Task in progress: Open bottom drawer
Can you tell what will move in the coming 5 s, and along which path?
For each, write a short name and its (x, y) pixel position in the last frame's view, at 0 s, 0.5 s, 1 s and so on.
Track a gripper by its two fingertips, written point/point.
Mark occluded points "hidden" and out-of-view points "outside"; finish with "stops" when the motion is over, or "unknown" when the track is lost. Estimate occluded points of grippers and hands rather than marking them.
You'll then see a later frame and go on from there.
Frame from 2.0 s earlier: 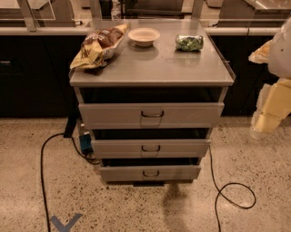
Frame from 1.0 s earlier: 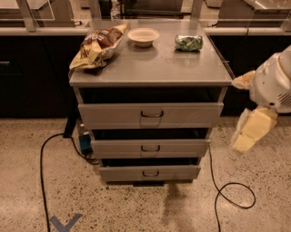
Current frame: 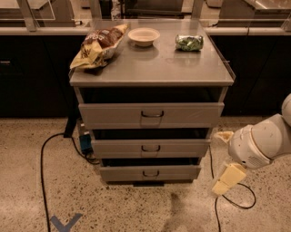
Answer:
robot gripper with yellow fingers: (214, 135)/(213, 195) (212, 140)/(209, 199) (205, 153)/(195, 212) (192, 171)/(178, 222) (188, 182)/(171, 227) (186, 187)/(169, 229) (185, 186)/(170, 227) (181, 177)/(166, 215) (178, 171)/(163, 207) (177, 169)/(161, 204) (175, 171)/(158, 203)

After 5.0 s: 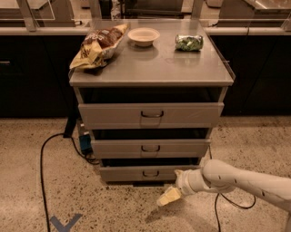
robot gripper with yellow fingers: (175, 171)/(158, 203) (172, 172)/(155, 202) (171, 172)/(155, 202) (168, 169)/(151, 199) (165, 165)/(148, 193) (164, 161)/(147, 187) (165, 159)/(148, 184) (164, 161)/(147, 184) (163, 164)/(145, 186) (162, 167)/(145, 190) (162, 170)/(147, 193)

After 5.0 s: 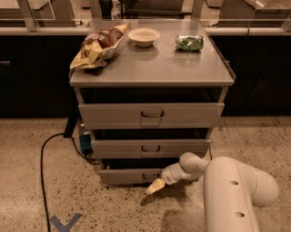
grey drawer with black handle: (150, 172) (150, 172) (150, 172) (150, 172) (150, 171) (150, 172) (150, 172) (150, 172) (150, 173) (150, 174) (151, 178)
robot gripper with yellow fingers: (162, 170)/(147, 193) (161, 169)/(146, 192) (160, 166)/(144, 190) (160, 167)/(144, 191) (160, 167)/(144, 191) (158, 162)/(142, 187) (157, 159)/(140, 186) (157, 165)/(141, 188) (158, 169)/(143, 191) (159, 172)/(145, 194) (159, 177)/(146, 198)

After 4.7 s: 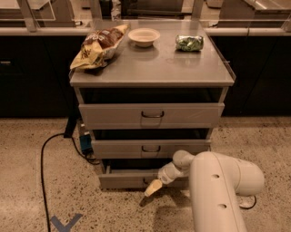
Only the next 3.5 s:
grey drawer with black handle: (151, 175) (151, 179) (151, 183) (151, 186) (151, 188) (151, 189) (151, 192) (151, 194)
robot gripper with yellow fingers: (160, 174)/(146, 195) (159, 179)/(146, 200) (159, 185)/(146, 205) (158, 191)/(146, 212) (158, 196)/(147, 216) (158, 198)/(147, 218) (159, 201)/(148, 220) (160, 203)/(148, 222)

